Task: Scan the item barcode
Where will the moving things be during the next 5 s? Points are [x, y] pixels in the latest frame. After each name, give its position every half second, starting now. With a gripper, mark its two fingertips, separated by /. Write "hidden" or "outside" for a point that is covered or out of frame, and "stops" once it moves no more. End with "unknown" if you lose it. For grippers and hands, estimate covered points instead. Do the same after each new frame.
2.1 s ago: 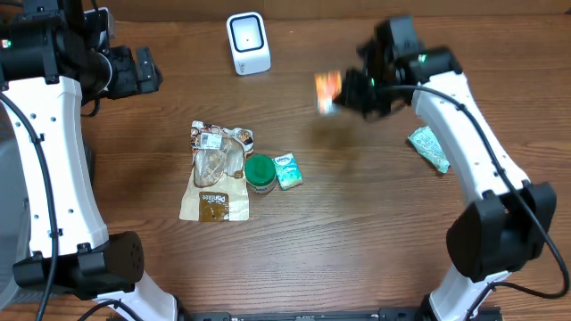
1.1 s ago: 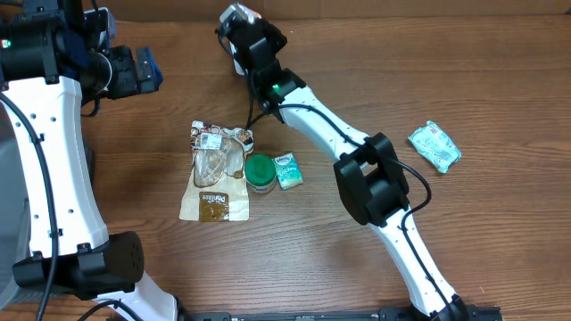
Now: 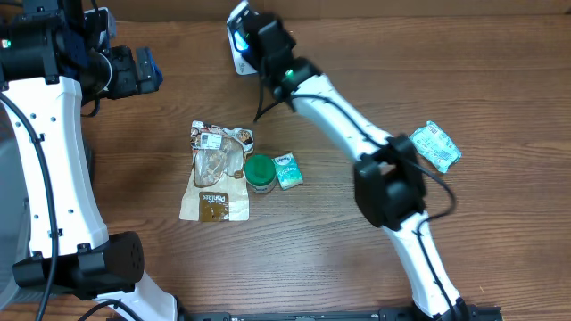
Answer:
orange tissue pack: hidden [335, 47] [389, 93] [415, 116] [431, 130] [441, 138] stops
robot's right gripper: [264, 32]/[265, 32] [331, 45]/[332, 45] [405, 102]/[405, 102] [442, 145]/[444, 146] [439, 145]/[454, 157] [438, 105]/[456, 117] [355, 113]/[377, 117] [300, 158]/[317, 159] [296, 174]/[309, 177] [298, 166]/[309, 168] [307, 152]/[319, 154]

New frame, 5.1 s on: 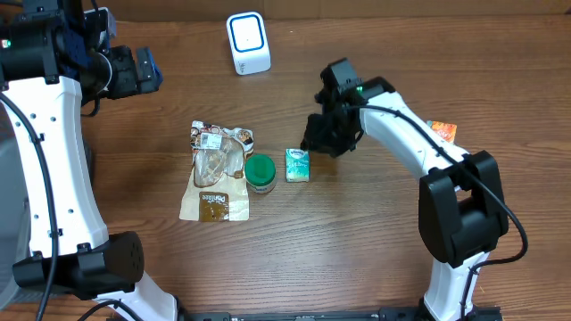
small teal tissue pack: [297, 165] [297, 165] [297, 162] [298, 161] [307, 153] [312, 148] [312, 148] [309, 148] [308, 131] [309, 96] [307, 85]
robot's right gripper: [304, 149]/[317, 150] [299, 172]/[309, 174] [302, 172]/[306, 173] [307, 173]/[307, 173] [322, 155]/[328, 153] [326, 149]/[335, 148] [321, 157]/[331, 160] [317, 158]/[318, 158] [314, 145]/[314, 145] [315, 110]/[315, 110] [315, 103]/[315, 103]

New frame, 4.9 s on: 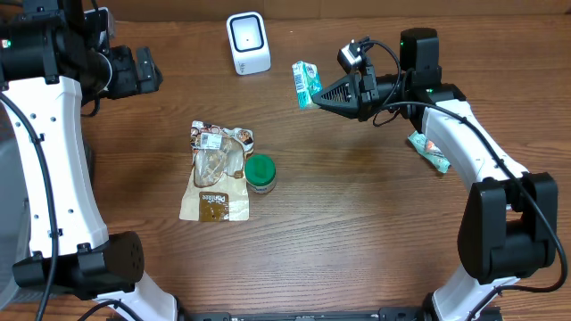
small teal tissue pack: [307, 85] [305, 86] [316, 112] [280, 5] [264, 20] [241, 21] hidden hidden [346, 54] [383, 124] [399, 139]
robot's right gripper: [315, 103]/[315, 103] [311, 107]/[311, 107] [326, 118]/[326, 118] [297, 21]/[297, 20] [283, 26]/[283, 26] [256, 27]/[256, 27] [259, 37]/[259, 37] [283, 25]/[283, 25] [374, 77]/[374, 77] [390, 139]/[390, 139] [401, 139]/[413, 142]

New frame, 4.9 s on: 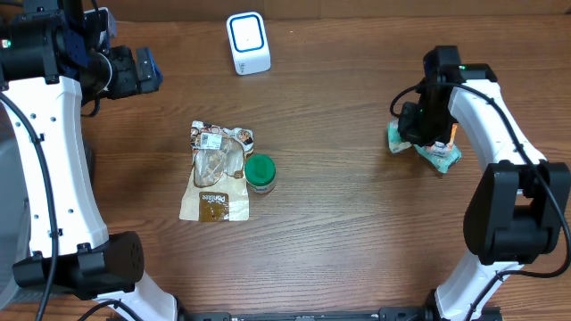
small teal tissue pack: [400, 136] [397, 150] stops
robot's right gripper: [404, 140]/[410, 141] [391, 135]/[420, 143] [339, 119]/[372, 125] [278, 143]/[318, 132] [252, 159]/[290, 142] [244, 172]/[279, 150] [248, 177]/[281, 153] [247, 175]/[279, 150] stops

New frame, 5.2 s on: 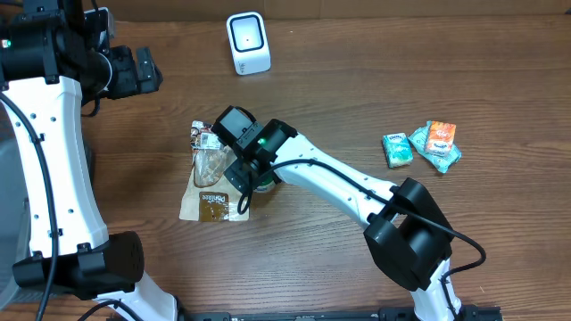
jar with green lid: [260, 173] [260, 173] [264, 172] [284, 166] [295, 164] stops
robot's right gripper: [244, 181]/[272, 152] [248, 178]/[270, 156] [252, 176]/[270, 159] [275, 166]/[294, 151] [285, 167]/[299, 148] [286, 171]/[297, 148] [277, 166]/[306, 139] [278, 160]/[315, 145] [279, 167]/[312, 145] [280, 171]/[311, 146] [281, 171]/[310, 145]

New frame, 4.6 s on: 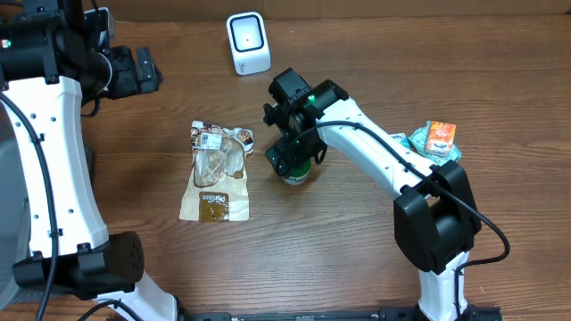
jar with green lid: [295, 165] [295, 165] [295, 165] [295, 165] [295, 165] [294, 164] [290, 152] [293, 136] [300, 132] [305, 158] [309, 161]
robot's right gripper: [281, 171]/[310, 145] [281, 171]/[310, 145] [280, 172]/[309, 145] [280, 175]/[308, 148] [285, 176]/[308, 154] [290, 174]/[307, 158] [280, 158]/[294, 145] [299, 139]/[302, 125] [304, 140]/[308, 121] [299, 170]/[309, 149] [304, 167]/[317, 141]

